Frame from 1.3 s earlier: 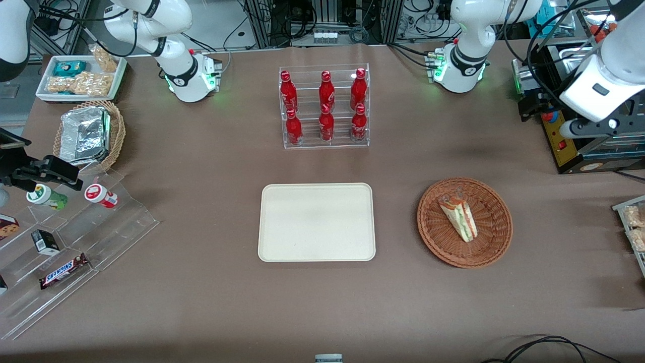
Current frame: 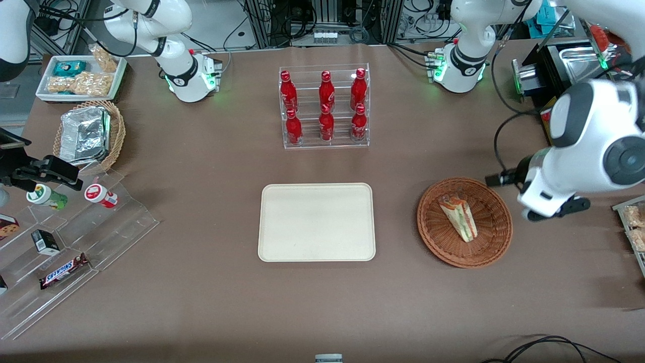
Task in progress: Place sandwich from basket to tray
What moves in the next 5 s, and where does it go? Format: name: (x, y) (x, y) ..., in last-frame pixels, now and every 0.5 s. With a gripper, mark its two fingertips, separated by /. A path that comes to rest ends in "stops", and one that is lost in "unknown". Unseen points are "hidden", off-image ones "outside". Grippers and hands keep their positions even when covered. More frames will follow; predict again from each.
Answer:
wrapped triangular sandwich: (460, 218) (460, 218) (460, 218) (460, 218) (458, 221) (441, 218) (403, 212) (360, 211) (338, 213) (326, 215) (325, 215)
gripper: (491, 180)/(525, 171) (471, 217)/(494, 199) (463, 222)/(482, 203) (452, 220)/(471, 201) (447, 219)/(456, 206) (443, 214)/(448, 208) (396, 195)/(400, 192) (352, 195)/(356, 194) (337, 199)/(343, 198) (324, 202)/(331, 201) (316, 207)/(341, 203)

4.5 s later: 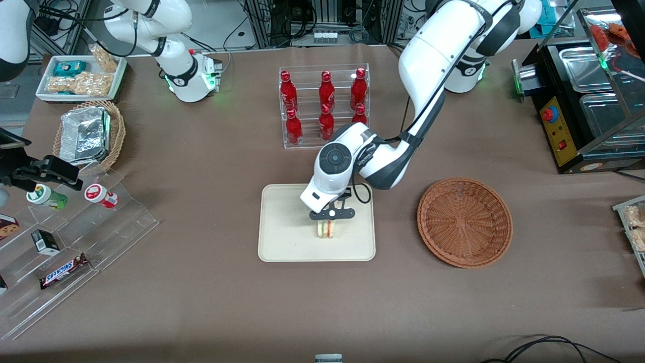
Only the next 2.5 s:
gripper: (324, 202)/(331, 201) (316, 207)/(340, 203) (400, 179)/(435, 171) (503, 145)/(544, 141) (517, 111)/(561, 107) (534, 113)/(578, 107)

